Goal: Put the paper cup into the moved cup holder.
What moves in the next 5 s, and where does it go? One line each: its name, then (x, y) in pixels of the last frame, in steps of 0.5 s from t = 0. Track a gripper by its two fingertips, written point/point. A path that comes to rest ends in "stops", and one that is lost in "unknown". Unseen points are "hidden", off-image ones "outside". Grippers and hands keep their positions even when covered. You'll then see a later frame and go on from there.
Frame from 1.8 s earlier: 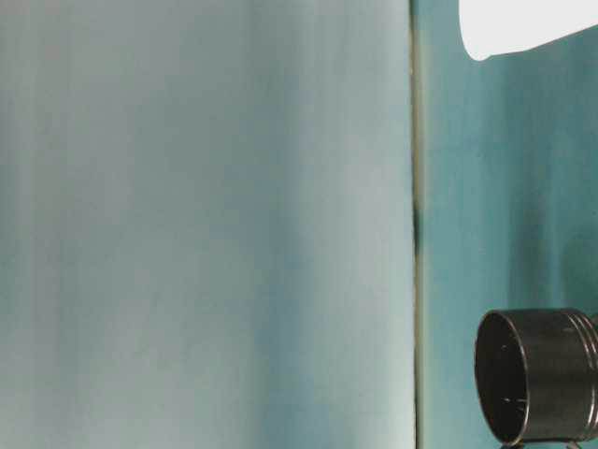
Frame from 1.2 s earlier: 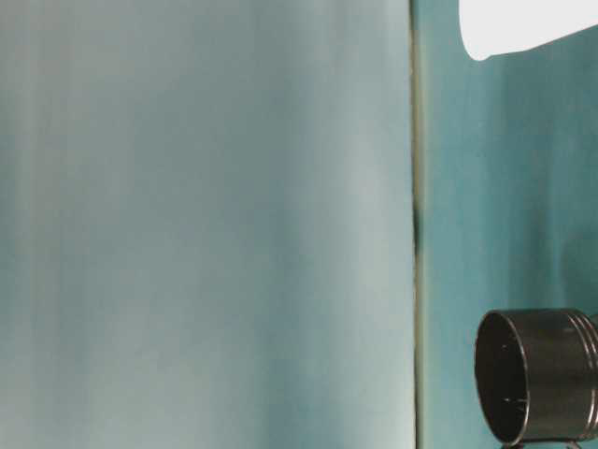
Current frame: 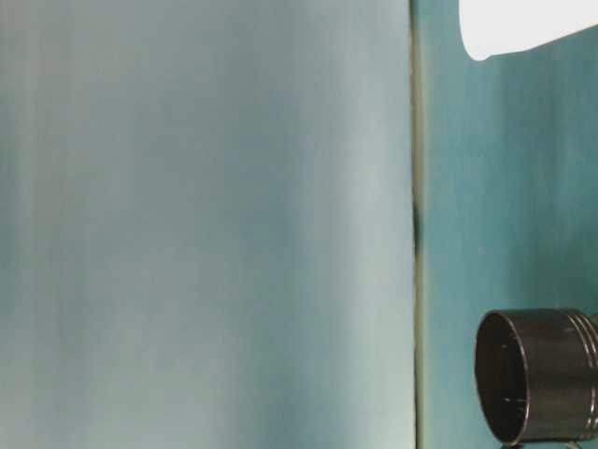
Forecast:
black metal cup holder: (544, 378) (544, 378) (544, 378) (544, 378) (544, 378) (544, 378) (545, 379) (546, 381) (536, 333) (521, 248) (523, 187)
left gripper: outside outside outside outside outside outside outside outside (480, 361)/(497, 369) (470, 305)/(487, 311) (474, 242)/(489, 247)

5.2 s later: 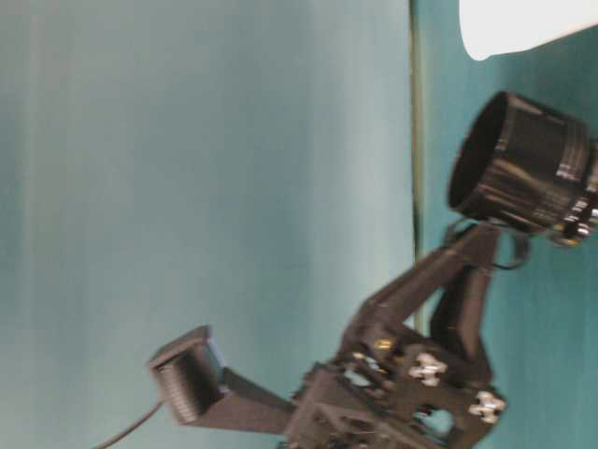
black metal cup holder: (527, 170) (541, 172) (544, 190) stops
left gripper: (480, 224)/(494, 228) (528, 239)/(546, 244) (547, 261)/(575, 264) (547, 263)/(590, 264) (541, 277)/(595, 281) (489, 314)/(539, 330) (474, 342)/(520, 361) (468, 353)/(513, 373) stops

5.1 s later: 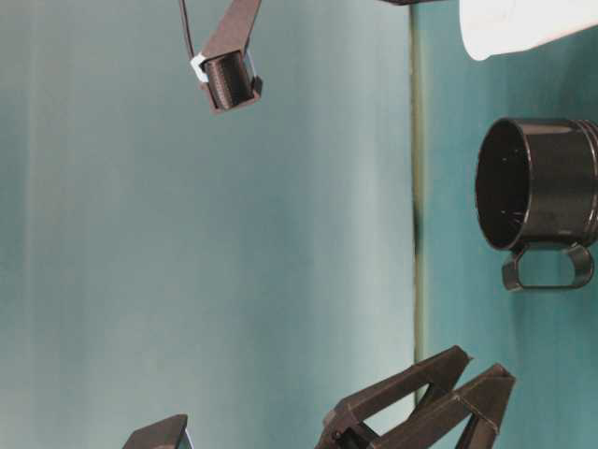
white paper cup: (531, 6) (530, 6) (497, 10) (451, 44) (447, 112) (443, 181) (465, 182) (488, 183) (496, 183) (498, 178) (499, 175)
right gripper: outside outside (468, 2)/(464, 1) (403, 33)/(399, 28) (401, 100)/(397, 94) (399, 167)/(396, 158) (428, 170)/(423, 161) (456, 173)/(451, 164) (467, 170)/(462, 162) (481, 184)/(468, 158) (476, 194)/(462, 161)

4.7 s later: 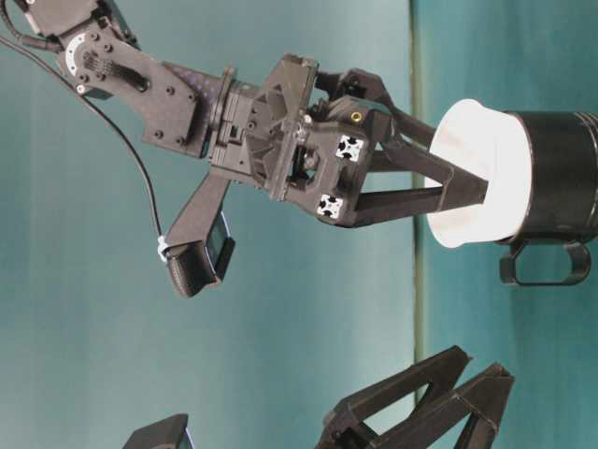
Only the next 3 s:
right gripper: (487, 192)/(470, 156) (471, 195)/(457, 164) (433, 171)/(426, 147) (381, 131)/(384, 115) (350, 95)/(361, 80) (339, 85)/(359, 65) (339, 85)/(359, 65)

